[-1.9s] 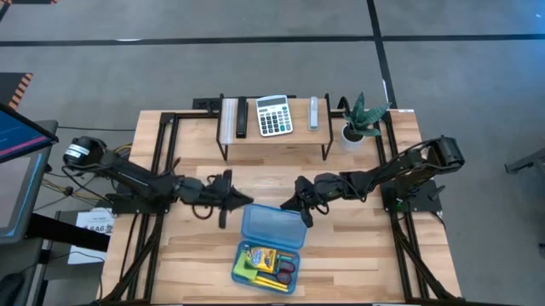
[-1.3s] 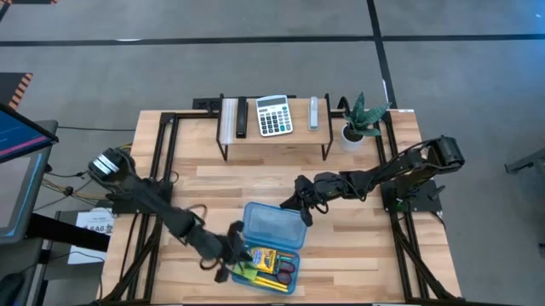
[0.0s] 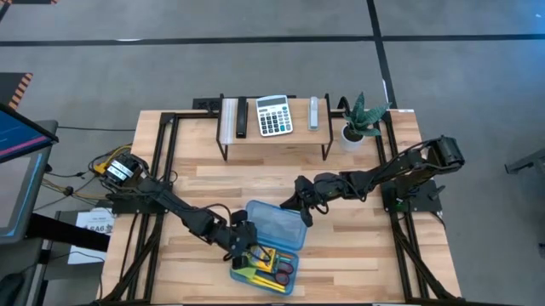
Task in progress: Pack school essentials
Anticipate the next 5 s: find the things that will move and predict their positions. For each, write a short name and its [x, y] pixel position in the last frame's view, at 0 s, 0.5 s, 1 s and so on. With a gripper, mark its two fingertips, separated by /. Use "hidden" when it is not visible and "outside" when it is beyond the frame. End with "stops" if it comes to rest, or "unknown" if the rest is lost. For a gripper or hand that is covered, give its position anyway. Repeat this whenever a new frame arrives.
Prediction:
blue plastic pencil box: [269, 247] [267, 247] [264, 247] [263, 247] [263, 247] [267, 242] [276, 231] [280, 226] stops
yellow crayon box: [261, 258] [258, 256] [255, 255] [253, 254] [253, 254] [256, 247] [269, 229] [278, 221] [283, 218] stops
red-handled scissors: [278, 271] [273, 269] [269, 270] [266, 270] [266, 270] [270, 263] [280, 245] [286, 237] stops
yellow pencils: [265, 282] [261, 278] [255, 278] [252, 279] [252, 279] [257, 271] [267, 250] [272, 241] stops
green sticky notes: [245, 266] [242, 261] [238, 258] [236, 257] [236, 257] [241, 250] [255, 227] [263, 218] [267, 216] stops
robot's left gripper: [257, 242]/[257, 242] [261, 229]/[261, 229] [262, 224]/[262, 224] [262, 234]/[262, 234] [238, 290]/[238, 290] [250, 278]/[250, 278] [260, 252]/[260, 252] [266, 238]/[266, 238] [266, 238]/[266, 238] [260, 242]/[260, 242] [269, 222]/[269, 222]
robot's right gripper: [281, 208]/[281, 208] [280, 211]/[280, 211] [280, 213]/[280, 213] [280, 214]/[280, 214] [280, 214]/[280, 214] [280, 213]/[280, 213] [279, 219]/[279, 218] [279, 226]/[279, 226] [274, 231]/[274, 231] stops

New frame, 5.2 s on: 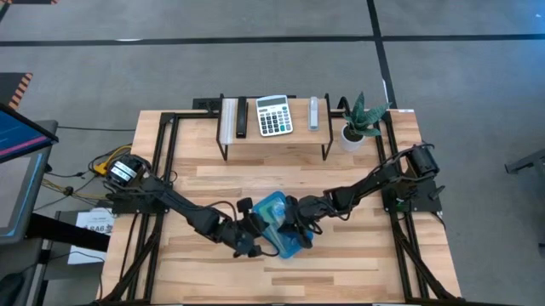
robot's left gripper: [269, 224]/[269, 224] [267, 228]/[267, 228] [267, 226]/[267, 226] [272, 234]/[272, 234] [264, 215]/[264, 215] [237, 187]/[237, 187] [234, 172]/[234, 172] [234, 162]/[234, 162] [216, 160]/[216, 160] [204, 160]/[204, 160] [207, 170]/[207, 170]
robot's right gripper: [279, 234]/[279, 233] [281, 233]/[281, 232] [280, 231]/[280, 231] [284, 237]/[283, 236] [288, 232]/[287, 231] [302, 214]/[302, 213] [314, 199]/[314, 198] [321, 191]/[321, 191] [331, 184]/[331, 183] [346, 172]/[346, 172] [347, 174]/[347, 173]

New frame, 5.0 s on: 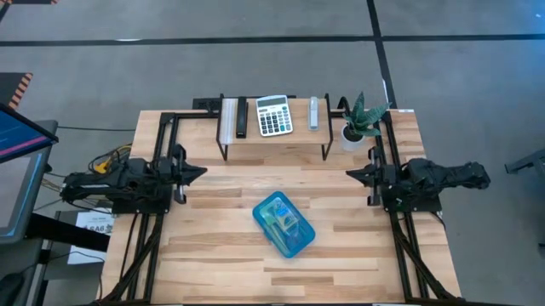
robot's left gripper: [207, 170]/[207, 170] [211, 180]/[211, 180] stops

